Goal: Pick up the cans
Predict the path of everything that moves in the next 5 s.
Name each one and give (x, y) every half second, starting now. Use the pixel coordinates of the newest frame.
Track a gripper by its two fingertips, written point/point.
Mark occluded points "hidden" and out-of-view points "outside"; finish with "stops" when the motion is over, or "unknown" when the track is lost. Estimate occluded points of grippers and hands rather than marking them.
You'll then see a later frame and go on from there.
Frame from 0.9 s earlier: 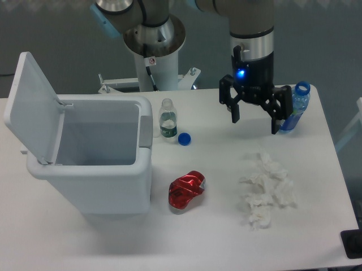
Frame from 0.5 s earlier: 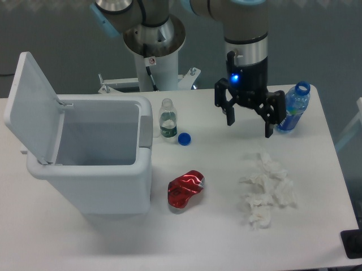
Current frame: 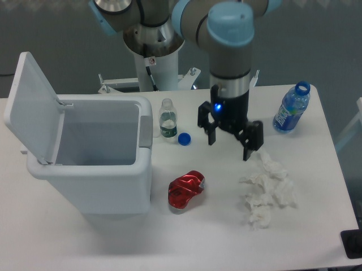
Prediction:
gripper: (245, 156)/(213, 142) (221, 179)/(194, 161) (212, 174)/(188, 157) (210, 178)/(186, 161) (209, 180)/(185, 163) (210, 186)/(187, 169) (207, 187)/(184, 169) (206, 187)/(184, 169) (206, 188)/(184, 170) (206, 186)/(186, 171) (203, 187)/(188, 175)

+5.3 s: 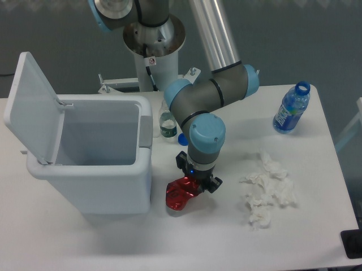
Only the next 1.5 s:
crushed red can: (183, 192) (204, 193) (228, 180) (239, 166)
gripper: (202, 186)/(190, 177) (217, 193)/(204, 184) (254, 177)/(240, 168) (262, 161)/(248, 151)

